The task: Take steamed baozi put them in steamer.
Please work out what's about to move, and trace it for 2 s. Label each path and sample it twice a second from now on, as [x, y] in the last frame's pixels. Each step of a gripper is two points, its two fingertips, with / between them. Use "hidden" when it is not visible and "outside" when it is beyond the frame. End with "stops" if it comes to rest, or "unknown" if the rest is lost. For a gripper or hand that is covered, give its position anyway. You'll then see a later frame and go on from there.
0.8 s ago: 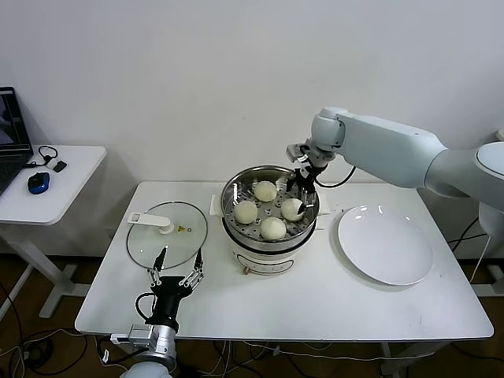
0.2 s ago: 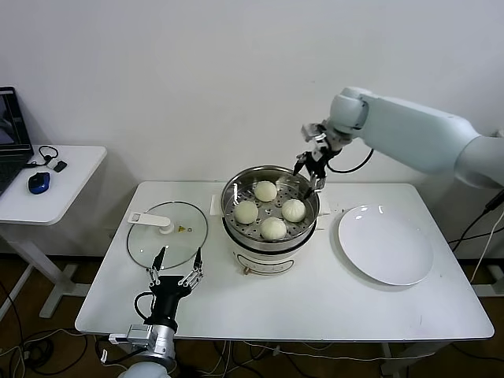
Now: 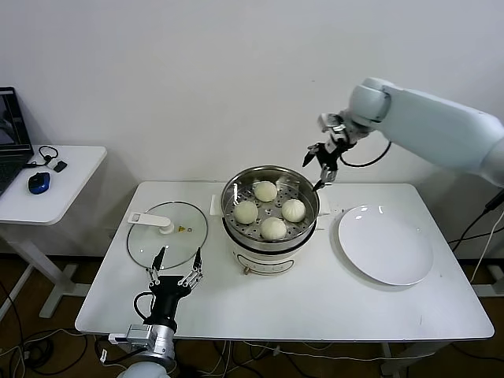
robot's right gripper: [301, 170]/[309, 195] [332, 160]/[334, 188] [352, 165]/[340, 192] [388, 175]/[362, 193] [389, 224]/[359, 234]

